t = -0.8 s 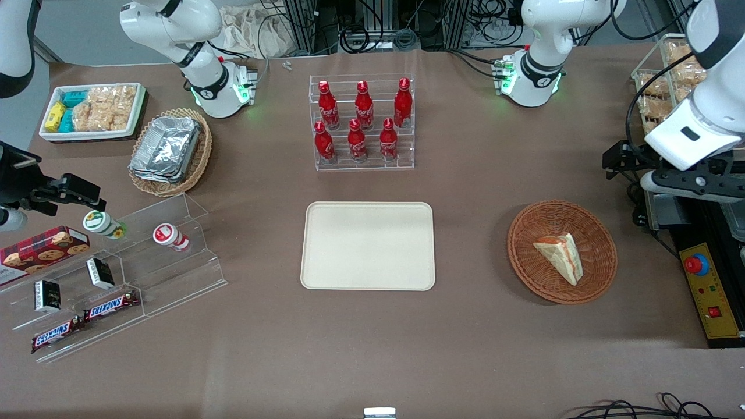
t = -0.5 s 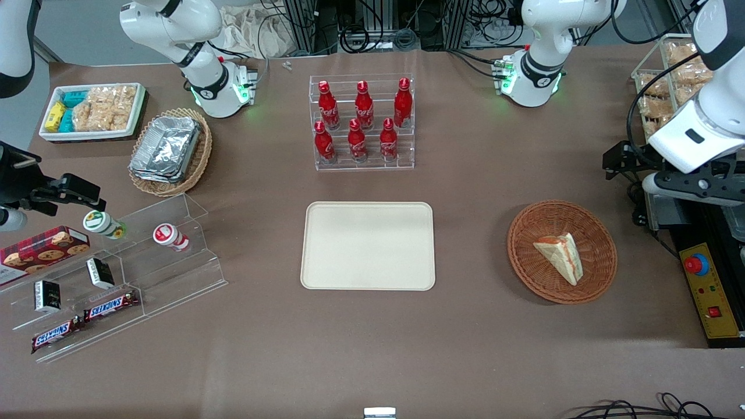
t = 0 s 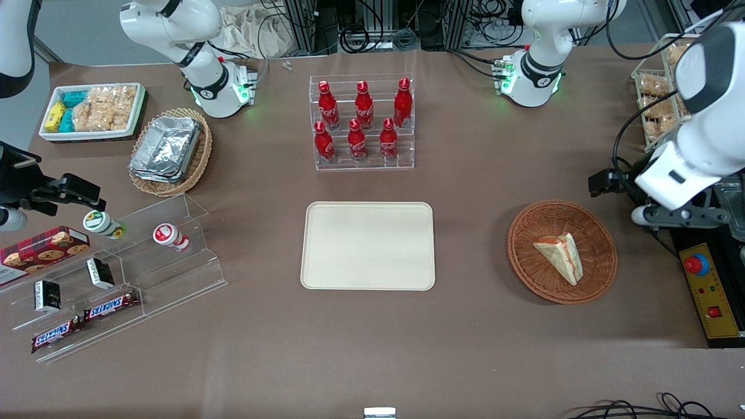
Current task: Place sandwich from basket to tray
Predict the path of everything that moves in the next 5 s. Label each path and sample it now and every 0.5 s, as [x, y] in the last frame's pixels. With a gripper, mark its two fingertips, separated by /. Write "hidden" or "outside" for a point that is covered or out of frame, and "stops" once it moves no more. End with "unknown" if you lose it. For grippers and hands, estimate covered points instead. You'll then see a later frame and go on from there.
wrapped triangular sandwich: [561, 256] [561, 256] [561, 256] [561, 256] [561, 256] [561, 256] [563, 260] [544, 240] [525, 219] [505, 201] [459, 205]
gripper: [592, 199]/[636, 201] [584, 236]/[620, 227] [571, 257]/[598, 240] [563, 264]/[587, 245] [555, 261]/[578, 243] [549, 260]/[568, 245] [556, 259]/[565, 252] [584, 238]/[590, 234] [562, 202]/[570, 198] [498, 183]/[508, 181] [457, 183]/[466, 183]

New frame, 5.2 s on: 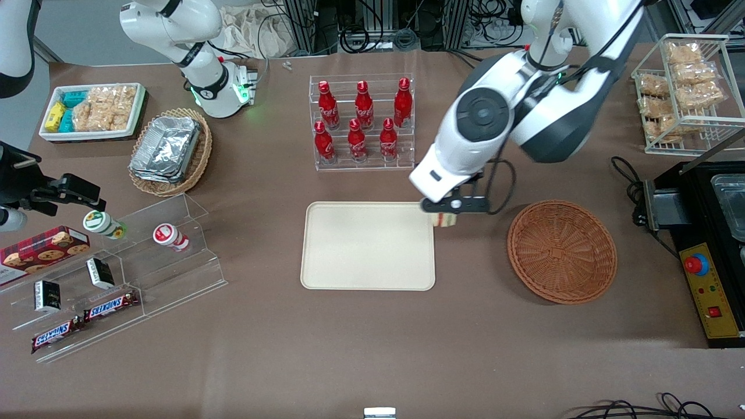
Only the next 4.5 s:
wrapped triangular sandwich: [442, 207] [413, 219] [406, 234] [410, 242] stops
gripper: [440, 184]/[449, 184] [412, 200]/[420, 200] [404, 217]/[411, 217] [412, 239]/[419, 239] [408, 240]/[418, 240] [400, 242]/[431, 241] [411, 238]/[446, 234] [453, 236]/[492, 226] [497, 219]/[539, 210] [582, 181]/[629, 181]

